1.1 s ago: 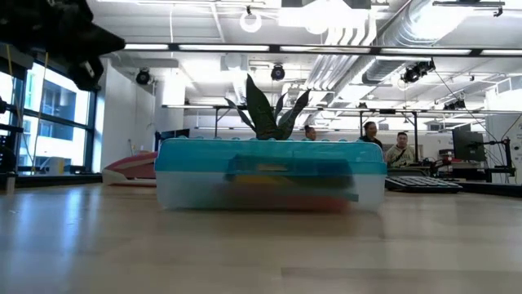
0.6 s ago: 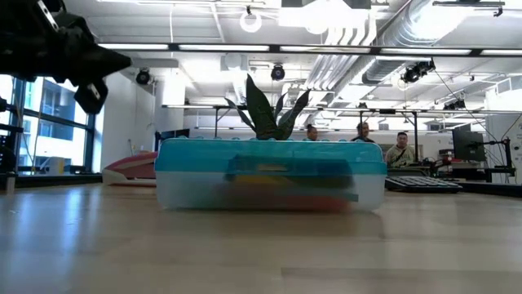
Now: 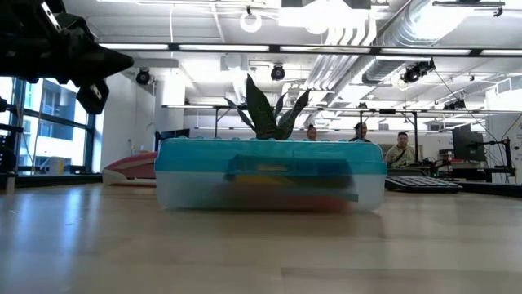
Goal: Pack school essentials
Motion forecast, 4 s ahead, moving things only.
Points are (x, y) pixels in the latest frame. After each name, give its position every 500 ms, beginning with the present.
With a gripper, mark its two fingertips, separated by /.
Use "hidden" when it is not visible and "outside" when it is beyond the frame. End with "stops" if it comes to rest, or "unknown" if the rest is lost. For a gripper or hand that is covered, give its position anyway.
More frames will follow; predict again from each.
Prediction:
robot's right gripper: outside outside (414, 44)/(414, 44) (408, 61)/(408, 61) (408, 74)/(408, 74) (409, 79)/(409, 79) stops

